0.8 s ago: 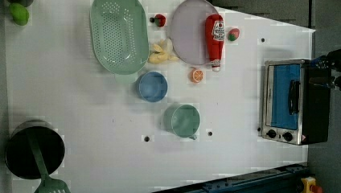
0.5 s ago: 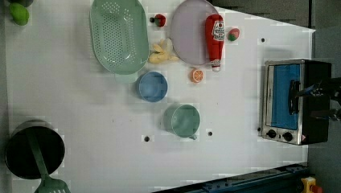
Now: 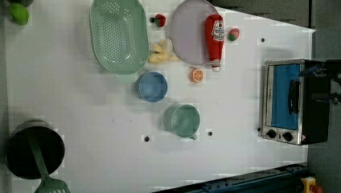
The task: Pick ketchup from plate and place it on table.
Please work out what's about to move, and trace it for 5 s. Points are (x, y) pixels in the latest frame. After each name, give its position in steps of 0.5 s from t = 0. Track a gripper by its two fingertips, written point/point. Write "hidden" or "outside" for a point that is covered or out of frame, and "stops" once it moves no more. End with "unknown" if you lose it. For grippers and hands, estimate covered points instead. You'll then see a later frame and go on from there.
red ketchup bottle: (215, 40) (215, 40) (215, 40) (215, 40) (215, 40) (214, 39) (212, 33) (214, 31) (256, 45) (289, 62) (251, 93)
black robot gripper: (299, 75)/(312, 96) (263, 71)/(278, 89) (236, 65)/(253, 78) (224, 54)/(240, 63) (212, 47)/(228, 52) (204, 41)/(219, 44) (206, 35)/(217, 37) (208, 32)/(220, 33) (248, 45)/(262, 45) (281, 61)/(296, 61) (246, 91)/(258, 93)

